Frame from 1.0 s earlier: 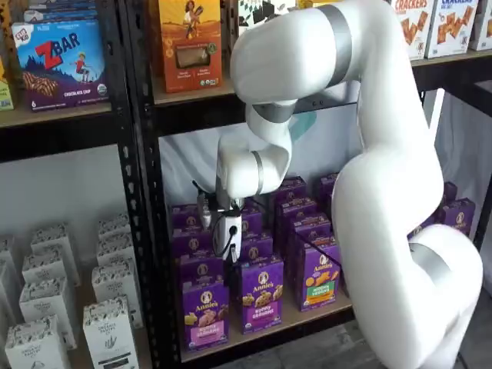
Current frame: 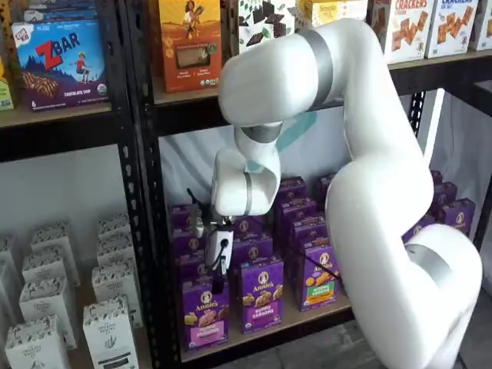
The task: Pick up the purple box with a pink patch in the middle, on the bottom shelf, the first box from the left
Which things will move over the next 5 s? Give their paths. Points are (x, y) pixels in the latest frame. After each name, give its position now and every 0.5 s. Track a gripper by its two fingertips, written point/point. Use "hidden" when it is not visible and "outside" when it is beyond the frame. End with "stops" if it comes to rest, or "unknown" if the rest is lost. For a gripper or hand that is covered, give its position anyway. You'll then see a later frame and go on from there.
robot gripper: (218, 293)/(214, 278) (219, 296)/(214, 280) (219, 301)/(213, 282) (220, 307)/(212, 285) (220, 310)/(211, 285) (219, 309)/(211, 285) (217, 309)/(210, 289) (214, 311)/(209, 298) (214, 311)/(210, 301) (214, 311)/(210, 302) (218, 313)/(214, 304)

